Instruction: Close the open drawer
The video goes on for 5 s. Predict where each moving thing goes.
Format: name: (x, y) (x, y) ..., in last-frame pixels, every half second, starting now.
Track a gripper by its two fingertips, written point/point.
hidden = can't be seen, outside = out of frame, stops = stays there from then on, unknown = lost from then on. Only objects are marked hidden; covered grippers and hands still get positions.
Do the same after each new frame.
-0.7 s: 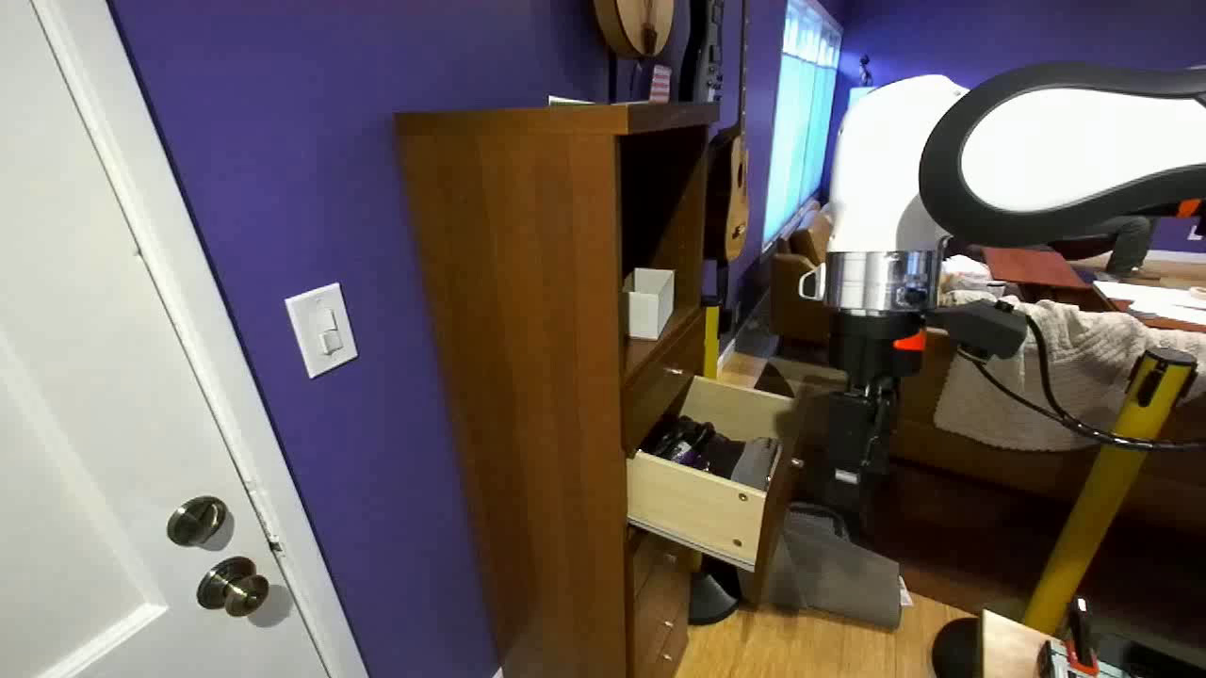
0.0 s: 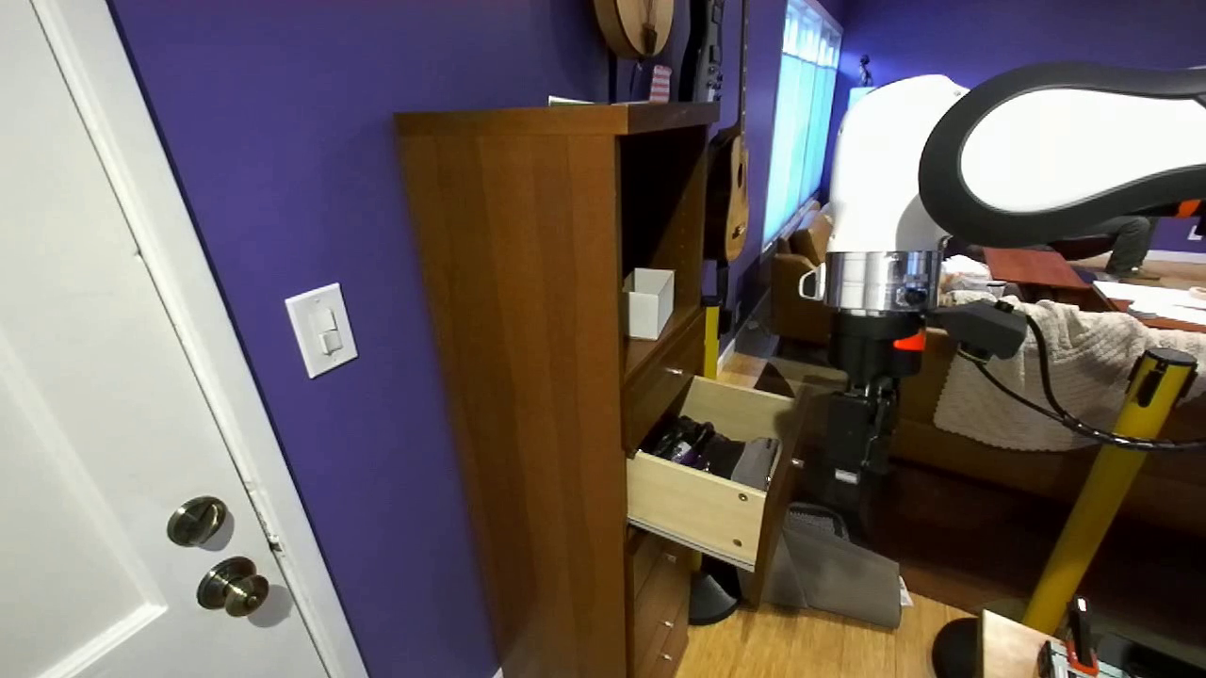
wooden drawer with metal knob: (716, 476) (716, 476) (716, 476) (716, 476) (716, 476) (716, 476) (716, 476) (704, 474) (680, 468) (650, 460) (624, 451)
gripper: (875, 470)/(852, 503) (866, 441)/(846, 476) (845, 431)/(833, 466) (846, 456)/(840, 473) (828, 474)/(827, 474) (815, 477)/(815, 477) (812, 476)/(812, 476) (790, 484)/(790, 484) (756, 481)/(756, 482) (705, 471)/(705, 471) (672, 470)/(672, 470)

